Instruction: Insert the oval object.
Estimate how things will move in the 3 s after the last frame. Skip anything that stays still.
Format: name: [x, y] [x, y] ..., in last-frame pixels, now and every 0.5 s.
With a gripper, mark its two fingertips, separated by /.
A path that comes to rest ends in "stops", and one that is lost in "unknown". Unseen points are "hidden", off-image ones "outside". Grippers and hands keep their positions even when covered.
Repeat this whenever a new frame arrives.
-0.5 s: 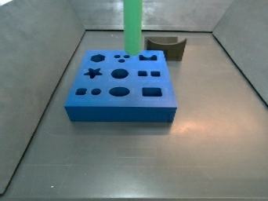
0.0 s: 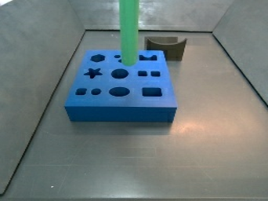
green oval peg: [129, 21] [127, 32] [125, 43] [124, 48] [118, 55] [114, 57] [121, 62]
robot gripper: outside outside [131, 31]/[118, 25] [126, 35]/[121, 28] [116, 43]/[121, 36] [110, 46]/[119, 39] [118, 52]/[125, 44]

